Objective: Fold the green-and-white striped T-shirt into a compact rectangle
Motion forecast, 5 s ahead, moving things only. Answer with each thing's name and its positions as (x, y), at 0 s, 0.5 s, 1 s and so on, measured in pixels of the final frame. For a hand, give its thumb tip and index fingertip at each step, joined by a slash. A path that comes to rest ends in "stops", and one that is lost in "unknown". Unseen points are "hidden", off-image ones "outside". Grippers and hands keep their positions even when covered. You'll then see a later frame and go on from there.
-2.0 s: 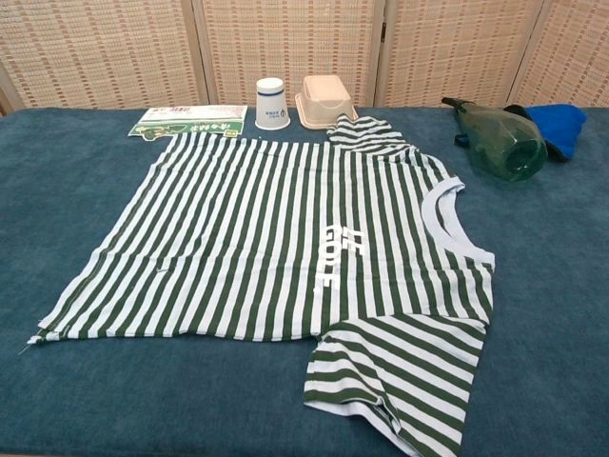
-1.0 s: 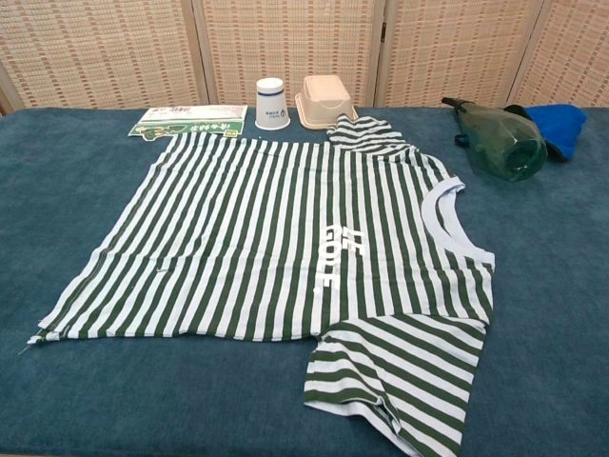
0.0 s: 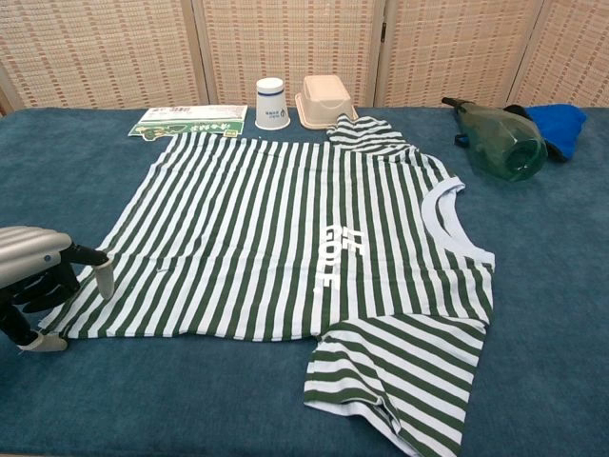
green-and-white striped T-shirt: (300, 255) (300, 255) (301, 254) (303, 254) (303, 254) (303, 254) (303, 254) (303, 254) (302, 254) (300, 253) (296, 268)
left robot hand: (65, 346)/(108, 296) (77, 335)/(112, 289) (88, 319)/(113, 289) (99, 296)/(113, 293) (105, 296)/(119, 294) (105, 296)/(119, 294) (102, 299)/(116, 297) (101, 302)/(115, 300) (98, 300)/(112, 298) (88, 293)/(104, 290) (21, 295)/(38, 290)
right robot hand: outside outside outside outside outside (561, 321)/(519, 281) (506, 331)/(475, 304) (486, 339)/(462, 319) (472, 332)/(467, 319) (467, 328)/(475, 317) (503, 331)/(513, 320)

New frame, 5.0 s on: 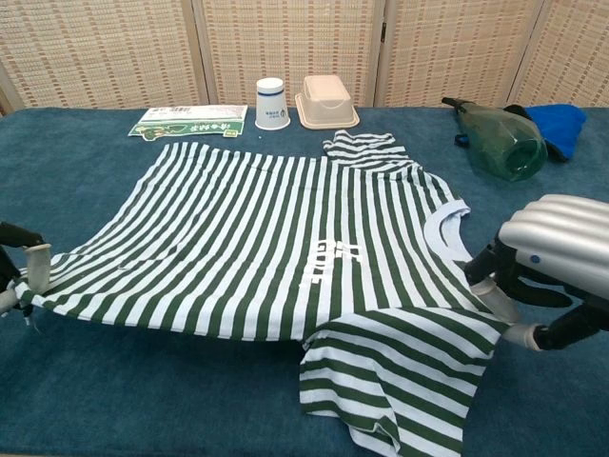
green-and-white striped T-shirt: (296, 268) (296, 290) (283, 325) (272, 341) (270, 336) (278, 323) (278, 311) (277, 302) (275, 295) (273, 287) (273, 285)
left robot hand: (21, 295)/(38, 290) outside outside outside outside outside (54, 257)/(68, 255) (84, 239)/(98, 238) (96, 231)/(108, 230) (97, 228)/(109, 228) (101, 225)/(112, 223)
right robot hand: (503, 331)/(513, 320) (580, 365)/(597, 352) (601, 431)/(605, 416) outside outside (568, 336)/(588, 325) (505, 291)/(522, 282) (481, 277)/(497, 268) (472, 263)/(486, 254) (462, 255)/(474, 246) (462, 257)/(476, 248)

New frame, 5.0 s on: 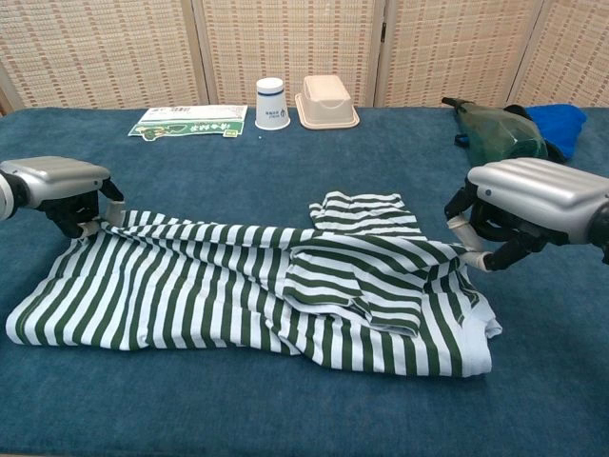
left robot hand: (101, 225)/(112, 223) (77, 240)/(125, 182) (48, 237)/(92, 164) (21, 231)/(50, 151) (0, 227)/(12, 145) (0, 228)/(4, 146) (0, 230)/(2, 150) (0, 231)/(1, 151) outside outside outside
right robot hand: (462, 257)/(476, 248) (470, 251)/(483, 243) (466, 255)/(423, 182) (459, 287)/(418, 231) (449, 332)/(420, 303) (440, 334)/(421, 316) (434, 332)/(420, 319) (428, 319)/(416, 311) (419, 283)/(412, 286) (430, 172)/(424, 173) (416, 158)/(412, 159)

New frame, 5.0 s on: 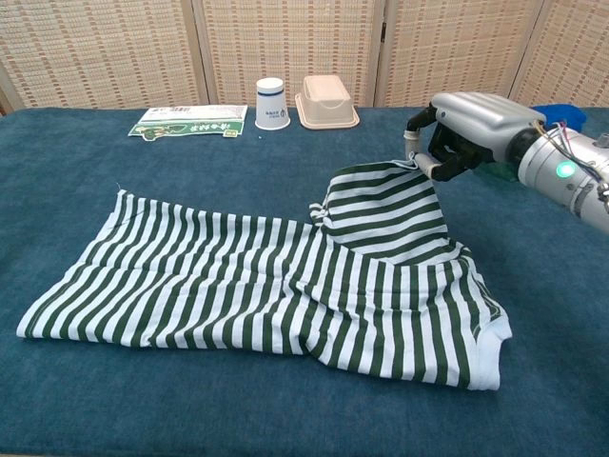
right robot hand: (416, 158)/(412, 159) (407, 159)/(400, 154) (404, 178)/(387, 151) (404, 189)/(384, 156) (399, 207)/(381, 181) (398, 210)/(385, 193) (396, 200)/(388, 189) (395, 206)/(385, 194) (395, 199)/(390, 191) (396, 191)/(391, 184) (400, 198)/(394, 189)

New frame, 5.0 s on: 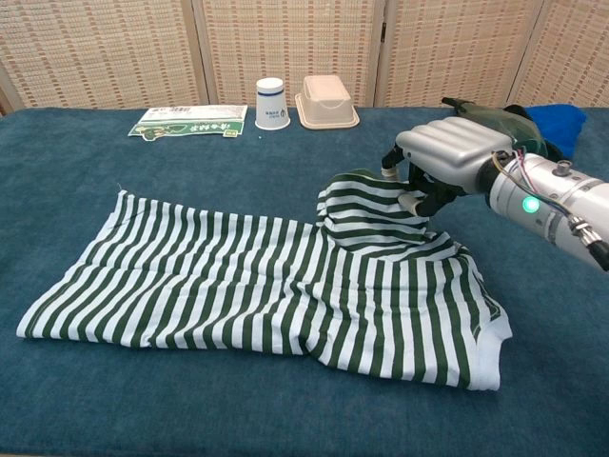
left robot hand: outside outside outside outside outside (0, 255)/(54, 209) (31, 251)/(78, 216) (48, 260)/(93, 228) (60, 266)/(107, 240) (74, 268)/(124, 242) (85, 265)/(130, 243)
right robot hand: (400, 198)/(394, 189) (408, 226)/(400, 215) (426, 263)/(417, 255) (445, 291)/(402, 266) (487, 238)/(421, 184) (589, 182)/(555, 119) outside outside outside outside outside

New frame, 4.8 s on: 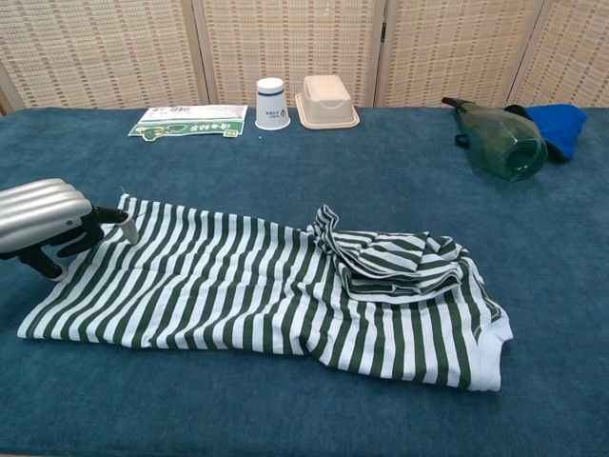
green-and-white striped T-shirt: (274, 290) (274, 290) (274, 290) (264, 290) (200, 287) (141, 283) (140, 281) (165, 273) (196, 281) (211, 288) (218, 291)
left robot hand: (81, 268)/(133, 242) (91, 261)/(126, 246) (97, 256)/(118, 252) (72, 246)/(89, 243) outside outside (19, 213)/(22, 214) (115, 196)/(132, 197) (208, 212)/(222, 213) (266, 245)/(282, 245) (291, 271)/(329, 237)

